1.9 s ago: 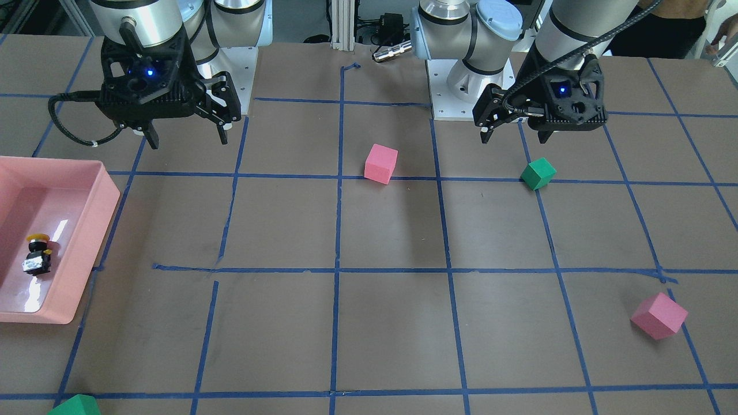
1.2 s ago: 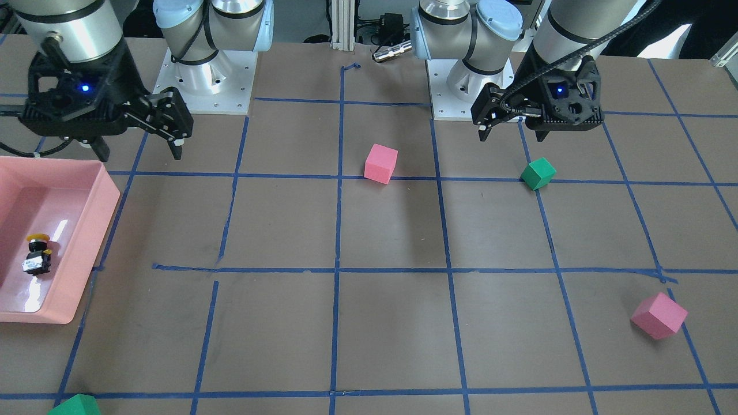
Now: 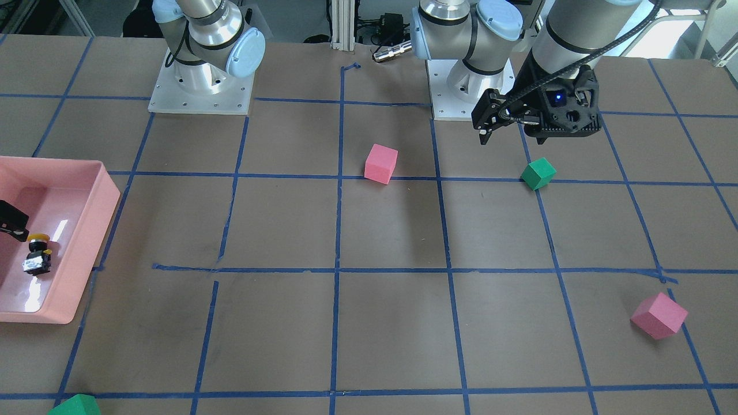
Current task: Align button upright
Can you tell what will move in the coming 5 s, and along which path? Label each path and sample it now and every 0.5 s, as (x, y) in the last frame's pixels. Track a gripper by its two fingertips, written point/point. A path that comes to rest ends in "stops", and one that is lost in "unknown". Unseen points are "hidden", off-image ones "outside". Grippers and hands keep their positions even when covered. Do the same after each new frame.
yellow-capped push button: (37, 256) (37, 256) (37, 256) (37, 256) (37, 256) (37, 256) (37, 256) (35, 255) (21, 252) (23, 250) (147, 257)
robot's right gripper: (23, 237)/outside (34, 246)/outside (47, 246)/outside (54, 246)/(7, 249) (57, 247)/(10, 254) (62, 250)/(16, 259) (66, 251)/(24, 259) (57, 253)/(36, 258) (37, 253)/(14, 257) (10, 248)/outside (113, 253)/(84, 258)

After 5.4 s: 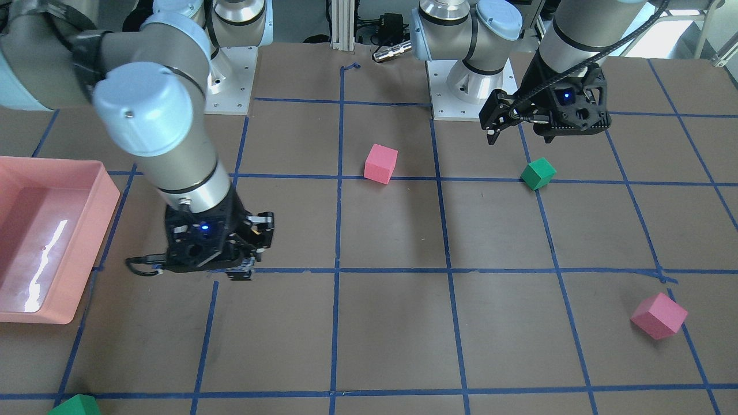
yellow-capped push button: (241, 263) (312, 269) (341, 273) (343, 278) stops
robot's left gripper: (543, 139)/(492, 142) (557, 141)/(506, 145) (559, 144)/(509, 149) (557, 145)/(508, 150) (554, 148)/(506, 153) (547, 166)/(499, 169) (521, 198)/(474, 199) (482, 218)/(435, 216) (434, 245)/(389, 243) (393, 257)/(350, 257) (376, 264)/(335, 264)
robot's right gripper: (254, 255)/(228, 258) (339, 261)/(317, 264) (356, 278)/(336, 282) (357, 278)/(337, 282) (356, 270)/(316, 279) (268, 253)/(214, 265) (205, 151)/(140, 160) (220, 136)/(156, 146) (217, 155)/(152, 165) (215, 157)/(151, 166) (217, 151)/(154, 159)

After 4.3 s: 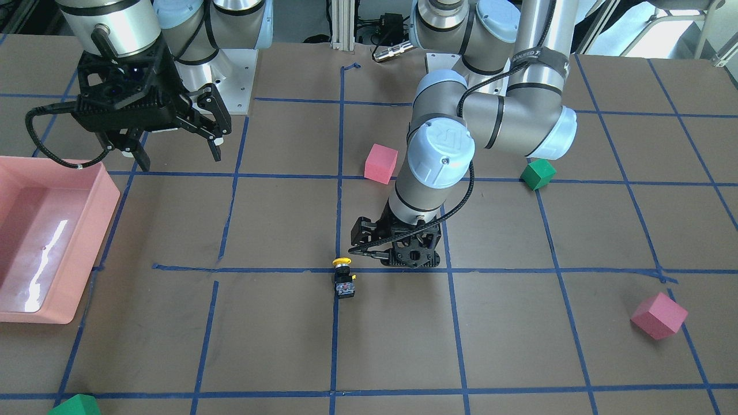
yellow-capped push button: (344, 279) (344, 279) (344, 279) (348, 276) (355, 270) (363, 264) (356, 257) (345, 249) (334, 241) stops
robot's left gripper: (409, 253)/(365, 252) (381, 261)/(339, 261) (371, 267)/(331, 267) (357, 262)/(325, 261) (350, 257)/(332, 257) (363, 247)/(346, 251) (334, 233)/(322, 244) (320, 219)/(311, 232) (327, 222)/(321, 234) (328, 226)/(324, 240) (329, 228)/(326, 243)

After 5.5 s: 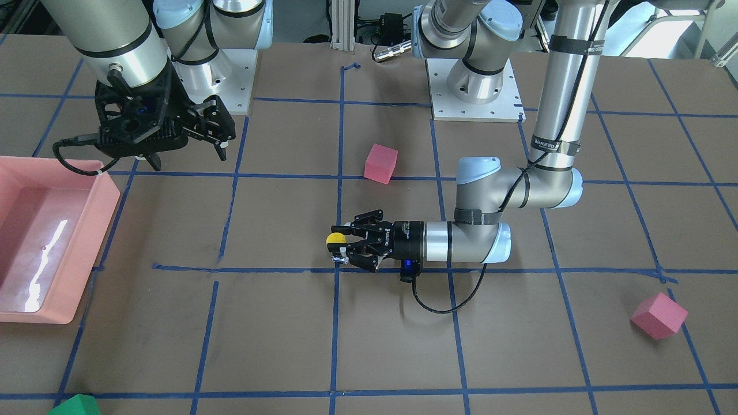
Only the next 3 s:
robot's left gripper: (331, 231)/(327, 246) (332, 231)/(328, 248) (350, 228)/(345, 260) (401, 239)/(396, 279) (469, 250)/(446, 273) (546, 219)/(500, 227) (565, 163)/(512, 171)

